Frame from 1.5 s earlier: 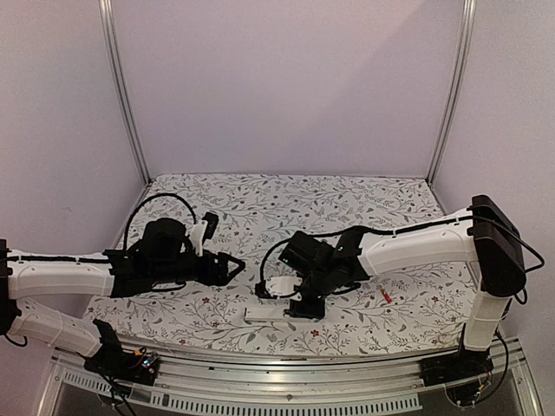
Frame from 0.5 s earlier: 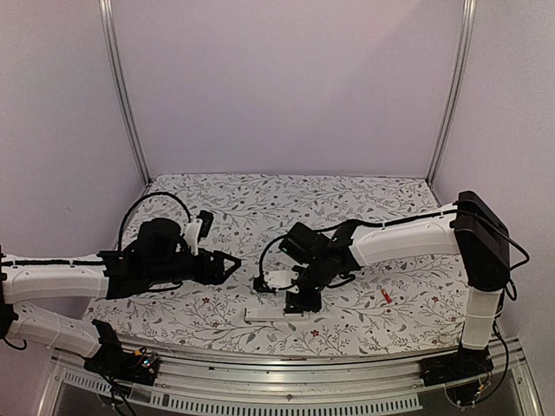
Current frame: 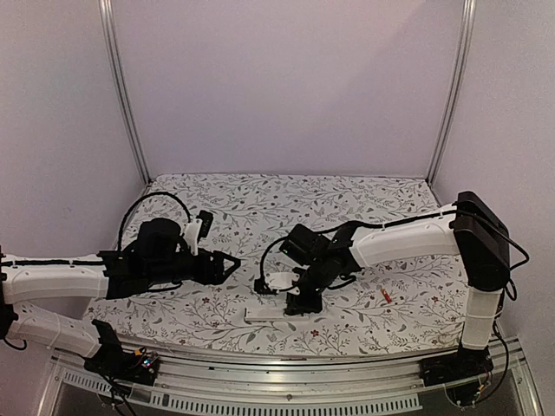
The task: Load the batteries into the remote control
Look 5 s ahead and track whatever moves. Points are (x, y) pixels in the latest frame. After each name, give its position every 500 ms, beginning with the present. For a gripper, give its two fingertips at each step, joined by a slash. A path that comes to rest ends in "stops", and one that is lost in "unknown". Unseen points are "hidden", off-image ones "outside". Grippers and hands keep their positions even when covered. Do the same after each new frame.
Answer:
red battery: (386, 296) (386, 296) (386, 296) (386, 296) (384, 288) (383, 279) (319, 219) (249, 168) (249, 167) (220, 171) (216, 175)
robot's left gripper: (220, 258)/(239, 263) (216, 251)/(236, 255) (214, 251)/(234, 256) (213, 247)/(232, 252) (211, 246)/(230, 251) (208, 245)/(227, 250) (223, 210)/(241, 219) (254, 181)/(263, 191) (256, 177)/(261, 184) (255, 177)/(261, 184) (257, 180)/(258, 180)
robot's right gripper: (289, 312)/(290, 303) (295, 261)/(301, 252) (381, 274)/(397, 273) (383, 290)/(392, 290) (385, 295)/(390, 295) (383, 276)/(384, 276) (299, 158)/(300, 158) (249, 165)/(250, 164) (249, 166)/(249, 165) (249, 170)/(250, 169) (250, 171)/(250, 171)

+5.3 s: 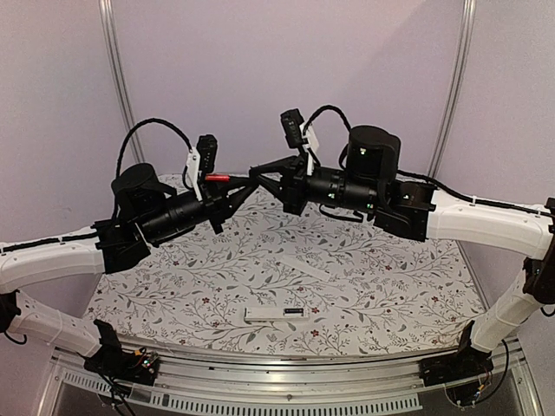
red battery: (217, 178) (217, 179) (217, 179) (216, 179) (217, 179) (218, 179) (224, 170) (251, 148) (263, 160) (257, 185) (252, 204)
robot's left gripper: (257, 182)/(257, 182) (258, 184)/(258, 184) (258, 184)/(258, 184) (258, 184)/(258, 184) (258, 186)/(258, 186) (258, 186)/(258, 186) (257, 186)/(257, 186) (222, 170)/(238, 190) (223, 189)/(239, 220) (232, 187)/(246, 215) (240, 189)/(250, 211)
robot's right gripper: (251, 173)/(251, 173) (254, 171)/(263, 155) (229, 175)/(235, 157) (224, 180)/(227, 169) (220, 181)/(221, 177) (221, 181)/(221, 178) (226, 175)/(227, 173) (259, 141)/(260, 140) (267, 161)/(268, 160) (261, 186)/(262, 185) (257, 206)/(259, 204)

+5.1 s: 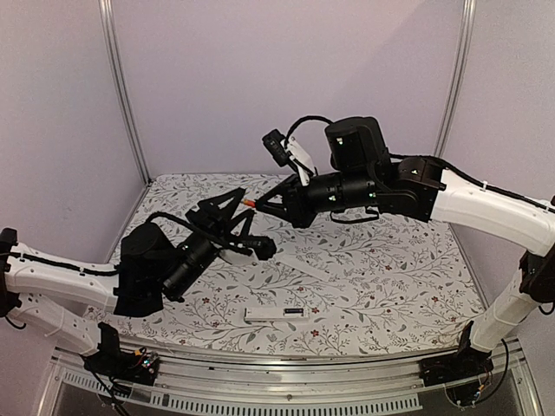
red battery: (251, 204) (251, 205) (250, 207) (247, 208) (234, 198) (242, 213) (243, 210) (245, 206) (261, 195) (271, 258) (282, 294)
robot's left gripper: (243, 191)/(252, 211) (248, 197)/(253, 209) (248, 199)/(251, 206) (248, 202)/(249, 204) (240, 197)/(243, 201) (253, 215)/(255, 219) (254, 212)/(256, 216) (258, 214)/(259, 218) (226, 192)/(251, 226) (184, 241)/(211, 245) (172, 260)/(199, 258)
robot's right gripper: (257, 206)/(258, 204) (255, 208)/(257, 206) (255, 209)/(256, 207) (252, 208)/(254, 206) (286, 186)/(291, 159) (249, 209)/(248, 188) (243, 211)/(242, 195) (239, 210)/(239, 206) (250, 183)/(251, 180) (260, 252)/(261, 251) (273, 294)/(274, 292)

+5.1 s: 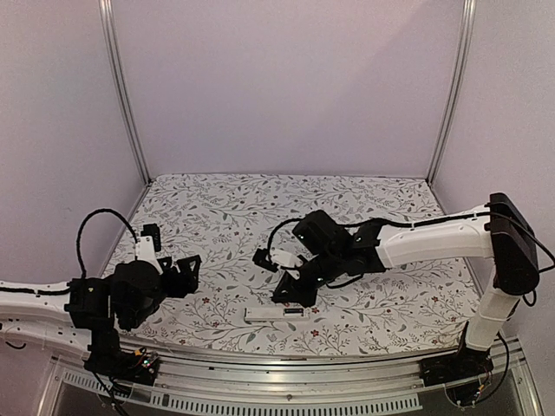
red battery: (284, 300) (291, 312) stops
robot's left gripper: (171, 260)/(199, 258) (168, 258)/(196, 255) (170, 256)/(199, 255) (171, 255)/(200, 254) (171, 254)/(200, 253) (171, 253)/(199, 253) (171, 253)/(200, 253) (221, 260)/(247, 289) (245, 293)/(250, 331) (250, 302)/(251, 334) (259, 309)/(260, 330)
robot's right gripper: (274, 298)/(275, 297) (279, 309)/(280, 307) (282, 310)/(283, 308) (284, 310)/(285, 309) (286, 312)/(286, 307) (286, 314)/(288, 306) (276, 295)/(282, 284) (287, 273)/(307, 269) (306, 274)/(338, 273) (307, 274)/(335, 275) (314, 283)/(343, 283)

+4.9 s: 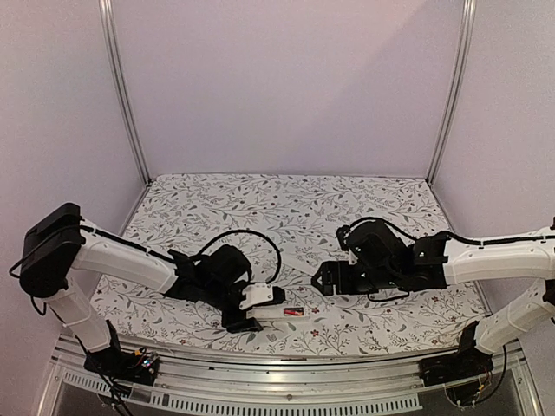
white remote control: (277, 314) (280, 316) (284, 322) stops
robot's left gripper: (259, 306)/(261, 329) (266, 314)/(270, 330) (269, 322)/(276, 341) (249, 317)/(262, 339) (245, 321)/(259, 343) (253, 324)/(266, 347) (254, 325)/(266, 347) (254, 324)/(266, 347) (254, 323)/(266, 346) (254, 323)/(266, 346) (256, 315)/(268, 339)
robot's right gripper: (312, 281)/(341, 282) (320, 286)/(350, 286) (322, 291)/(350, 289) (306, 301)/(338, 295) (301, 311)/(333, 303) (295, 320)/(324, 312) (290, 318)/(317, 311) (291, 320)/(314, 312) (293, 319)/(314, 312) (290, 318)/(317, 307) (293, 300)/(303, 296)

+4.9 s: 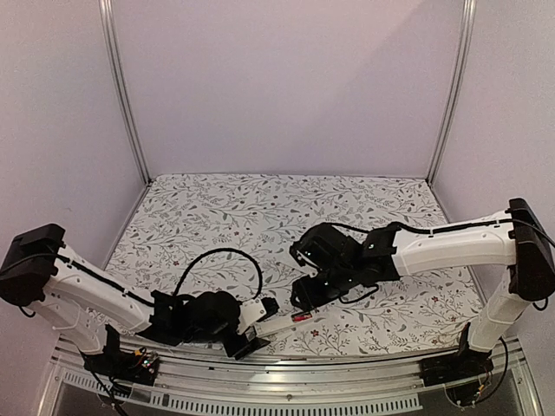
robot's left gripper: (256, 317)/(268, 342) (261, 321)/(270, 345) (265, 324)/(272, 343) (265, 324)/(273, 342) (265, 323)/(273, 342) (264, 323)/(272, 341) (264, 322)/(272, 341) (260, 295)/(275, 324) (211, 248)/(239, 268) (196, 259)/(227, 273) (199, 262)/(230, 274)
robot's right gripper: (292, 303)/(309, 296) (293, 307)/(294, 307) (296, 315)/(296, 315) (295, 316)/(295, 316) (298, 311)/(298, 311) (297, 316)/(297, 316) (299, 316)/(299, 316) (295, 263)/(318, 257) (307, 248)/(329, 238) (292, 256)/(304, 248) (286, 254)/(291, 251)

